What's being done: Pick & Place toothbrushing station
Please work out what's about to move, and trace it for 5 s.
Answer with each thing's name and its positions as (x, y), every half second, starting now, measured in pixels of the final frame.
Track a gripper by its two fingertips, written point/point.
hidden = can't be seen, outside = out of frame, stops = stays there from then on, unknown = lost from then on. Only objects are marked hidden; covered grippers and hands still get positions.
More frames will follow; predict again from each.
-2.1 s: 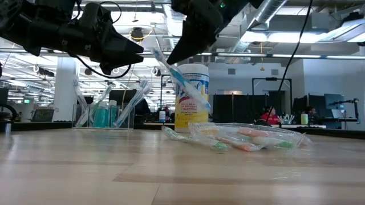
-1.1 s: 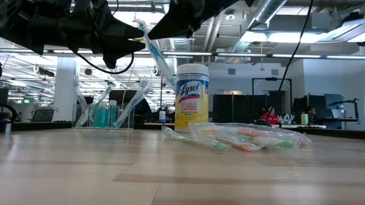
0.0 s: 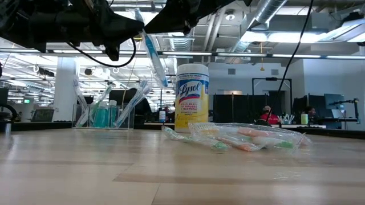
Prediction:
wrapped blue toothbrush: (151, 48) (147, 50) (127, 60) (114, 62) (108, 66) (100, 68) (94, 70) (89, 74) (85, 83) (82, 94) (80, 98)
robot's left gripper: (144, 28)/(144, 27) (141, 29)/(141, 29) (121, 38)/(121, 38) (111, 44)/(111, 43) (106, 49)/(106, 49) (100, 52)/(100, 52) (89, 49)/(90, 49) (88, 55)/(88, 55) (87, 69)/(88, 69) (82, 80)/(83, 80) (79, 78)/(83, 79)
robot's right gripper: (145, 32)/(145, 32) (148, 36)/(148, 36) (147, 35)/(148, 37) (147, 35)/(148, 37) (147, 35)/(148, 37) (147, 36)/(148, 38) (151, 47)/(152, 49) stops

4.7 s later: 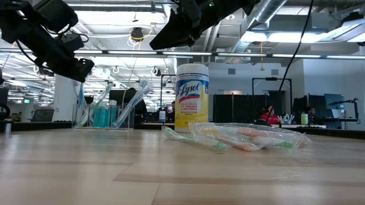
robot's left gripper: (82, 80)/(83, 80) (78, 78)/(84, 80) (73, 73)/(82, 76) (80, 68)/(90, 70) (101, 72)/(107, 71) (107, 76)/(110, 71) (109, 78)/(110, 70) (111, 77)/(111, 69) stops
robot's right gripper: (151, 47)/(152, 48) (151, 47)/(152, 48) (151, 47)/(152, 48) (151, 47)/(152, 49) (152, 48)/(153, 49) (172, 72)/(173, 73) (182, 88)/(182, 89) (179, 127)/(180, 127) stops

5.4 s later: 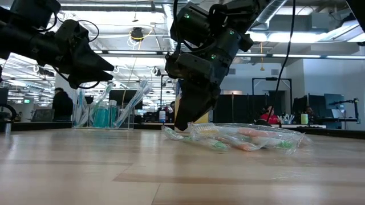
wrapped green toothbrush: (195, 139) (193, 136) (194, 136) (183, 129) (173, 122) (166, 99) (159, 76) (148, 57) (139, 42) (136, 35) (135, 34)
wrapped orange toothbrush: (224, 138) (225, 137) (245, 137) stops
bundle of wrapped toothbrushes: (257, 136) (260, 136) (275, 136) stops
robot's left gripper: (113, 77)/(114, 69) (113, 76)/(114, 68) (114, 75)/(115, 66) (114, 74)/(115, 66) (114, 74)/(115, 66) (114, 74)/(115, 66) (114, 74)/(115, 65) (114, 74)/(115, 65) (120, 48)/(120, 38) (124, 38)/(123, 28) (129, 30)/(128, 20)
robot's right gripper: (177, 127)/(180, 130) (169, 148)/(174, 149) (169, 144)/(169, 144) (163, 135)/(163, 135) (145, 115)/(145, 115) (144, 83)/(144, 83) (140, 54)/(140, 54) (135, 42)/(135, 42) (128, 19)/(128, 19) (127, 14)/(127, 14) (127, 14)/(127, 14)

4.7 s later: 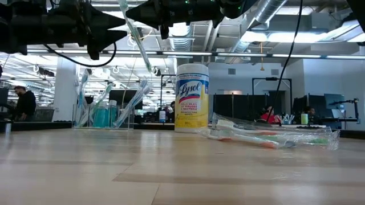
wrapped green toothbrush: (135, 34) (135, 34) (139, 31) (141, 29) (141, 28) (138, 40) (127, 67) (125, 132) stops
robot's left gripper: (127, 33)/(125, 22) (129, 29)/(128, 21) (131, 26)/(131, 25) (131, 24)/(131, 24) (131, 27)/(131, 27) (129, 35)/(129, 35) (129, 36)/(129, 36) (127, 30)/(127, 30) (127, 58)/(127, 57) (138, 84)/(138, 82) (141, 108)/(140, 108)
robot's right gripper: (127, 14)/(127, 14) (127, 14)/(127, 14) (127, 15)/(127, 15) (128, 16)/(128, 16) (127, 16)/(127, 16) (128, 17)/(129, 21) (137, 10)/(138, 17) (152, 32)/(152, 38) (158, 38)/(158, 44) (156, 39)/(156, 45) (156, 35)/(156, 42)

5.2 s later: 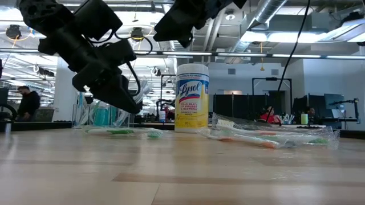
wrapped green toothbrush: (127, 132) (127, 132) (127, 132) (126, 132) (124, 130) (131, 104) (132, 83) (128, 73) (122, 70) (123, 73) (126, 78)
robot's left gripper: (139, 112)/(137, 112) (135, 121)/(133, 122) (132, 129)/(130, 132) (131, 130)/(130, 132) (129, 132)/(129, 132) (140, 102)/(140, 102) (141, 78)/(141, 78) (134, 68)/(134, 68) (127, 65)/(127, 65) (127, 66)/(128, 66) (129, 73)/(129, 73)
robot's right gripper: (156, 32)/(155, 39) (155, 21)/(153, 29) (155, 17)/(153, 26) (155, 17)/(153, 26) (155, 23)/(152, 32) stops

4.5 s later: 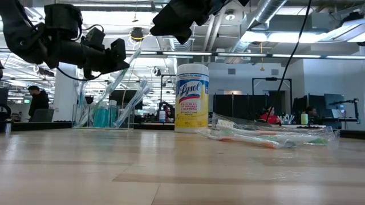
wrapped green toothbrush: (123, 73) (126, 78) (130, 84) (132, 90) (132, 91) (131, 95) (128, 98) (129, 97) (129, 97) (128, 99) (127, 101)
robot's left gripper: (127, 66)/(128, 66) (129, 73)/(129, 73) (135, 77)/(135, 77) (136, 83)/(137, 83) (136, 85)/(137, 85) (137, 88)/(137, 88) (132, 91)/(133, 91) (134, 90)/(135, 90) (134, 90)/(136, 89) (132, 92)/(134, 92) (124, 82)/(128, 80)

